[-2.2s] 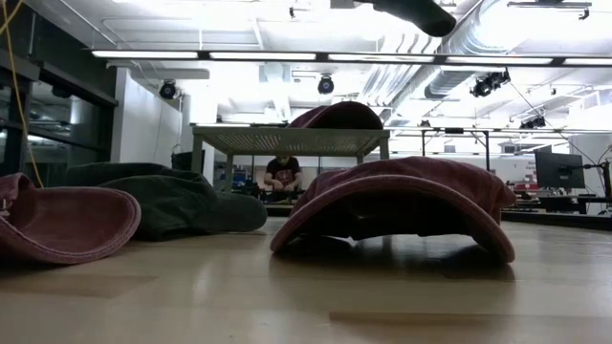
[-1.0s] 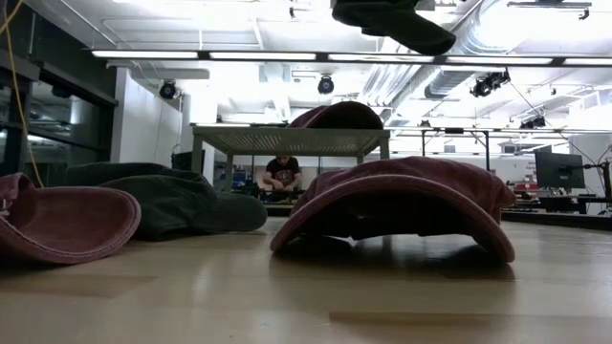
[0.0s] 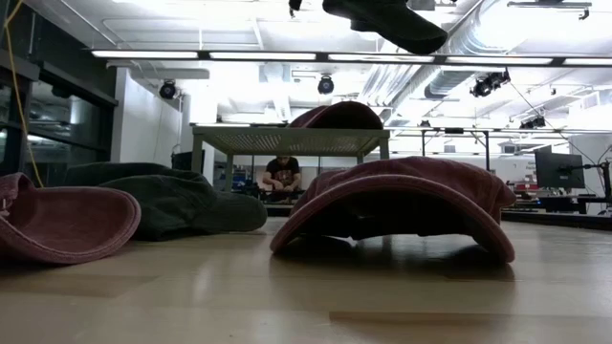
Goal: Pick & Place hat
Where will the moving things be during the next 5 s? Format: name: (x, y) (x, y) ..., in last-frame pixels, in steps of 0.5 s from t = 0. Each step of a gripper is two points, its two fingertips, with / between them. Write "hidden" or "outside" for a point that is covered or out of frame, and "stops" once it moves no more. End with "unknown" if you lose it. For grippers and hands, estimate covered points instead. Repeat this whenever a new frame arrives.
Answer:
dark green cap: (384, 8) (384, 8) (383, 8) (362, 13) (308, 8) (268, 0) (268, 0) (272, 0) (272, 0) (272, 0) (278, 21)

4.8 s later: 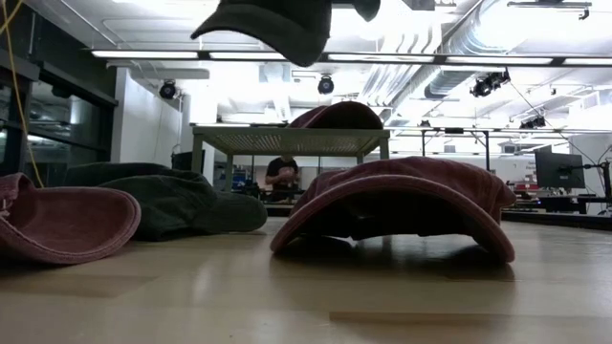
dark green cap: (270, 8) (290, 40) (304, 34) (316, 15) (320, 5) (319, 6) (317, 9) (302, 12) (278, 21) (256, 57) (257, 88)
robot's left gripper: outside outside outside outside outside outside outside outside outside (263, 29)/(263, 29) (265, 65)/(265, 65)

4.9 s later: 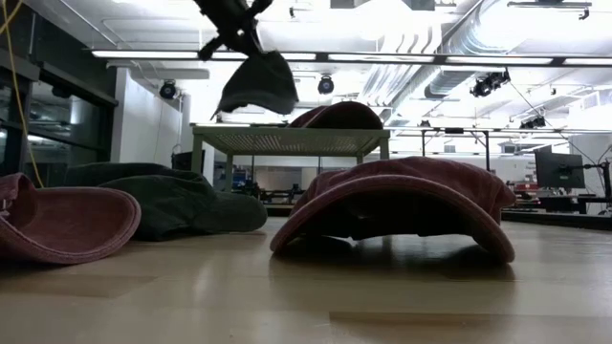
dark green cap: (257, 86) (259, 94) (260, 103) stops
robot's left gripper: (265, 62)/(265, 62) (265, 77)/(265, 77) (272, 82)/(272, 82) (272, 92)/(276, 89) (271, 90)/(282, 81) (273, 61)/(282, 51) (275, 28)/(281, 15) (279, 11)/outside (274, 3)/outside stops
robot's right gripper: outside outside outside outside outside/(385, 4) (385, 11)/(395, 23) (416, 58)/(428, 78) (405, 121)/(418, 142) (401, 140)/(408, 159) (369, 119)/(383, 141) (390, 97)/(411, 115)

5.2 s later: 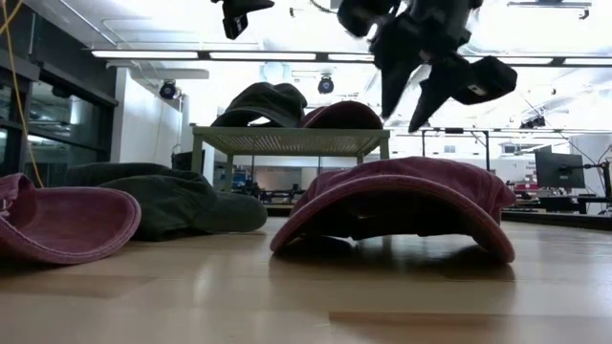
maroon cap: (396, 204) (396, 204) (396, 205) (405, 210) (410, 215) (404, 210) (393, 173) (379, 118) (366, 63) (351, 43) (340, 39)
robot's left gripper: (272, 4)/outside (272, 4)/outside (272, 5)/outside (272, 6)/outside (272, 8)/outside (272, 8)/outside (272, 8)/outside (273, 8)/outside (274, 13)/outside outside outside
robot's right gripper: (386, 114)/(409, 127) (380, 159)/(411, 167) (373, 165)/(420, 178) (401, 223)/(451, 234) (417, 232)/(431, 235) (416, 223)/(416, 223) (386, 122)/(386, 122) (391, 55)/(391, 55) outside outside outside

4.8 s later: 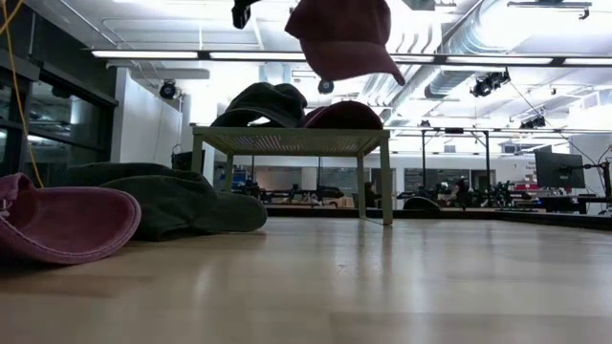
maroon cap: (342, 32) (338, 50) (336, 59) (334, 65) (333, 73) (331, 83) (331, 87) stops
robot's left gripper: outside outside outside outside outside outside outside outside outside outside (280, 7)/outside
robot's right gripper: outside (358, 5)/(358, 5) (349, 27)/(349, 27) (350, 28)/(350, 28) (345, 41)/(345, 41) (347, 67)/(347, 67) (349, 73)/(349, 73) (346, 70)/(346, 70) (341, 79)/(342, 79) (334, 67)/(345, 76) (348, 35)/(357, 47)

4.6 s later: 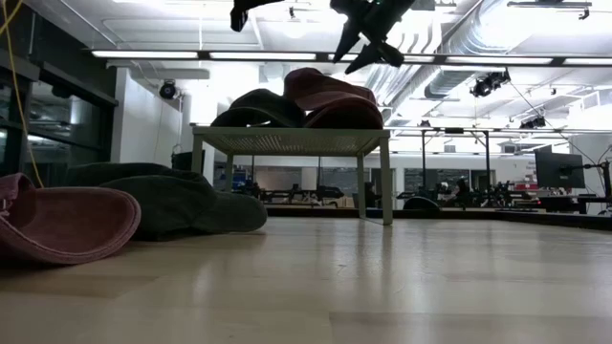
dark cap: hidden hidden hidden hidden hidden hidden hidden hidden hidden (162, 149) (168, 103)
robot's left gripper: outside (274, 16)/outside (210, 74)/(220, 68) (168, 105)/(181, 103) (148, 147)/(162, 145) (136, 170)/(162, 168) (134, 183)/(159, 182) (132, 194)/(154, 192) (144, 192)/(145, 192) (144, 148)/(144, 148) (150, 74)/(151, 74)
robot's right gripper: (335, 62)/(346, 72) (355, 31)/(364, 43) (386, 25)/(395, 36) stops

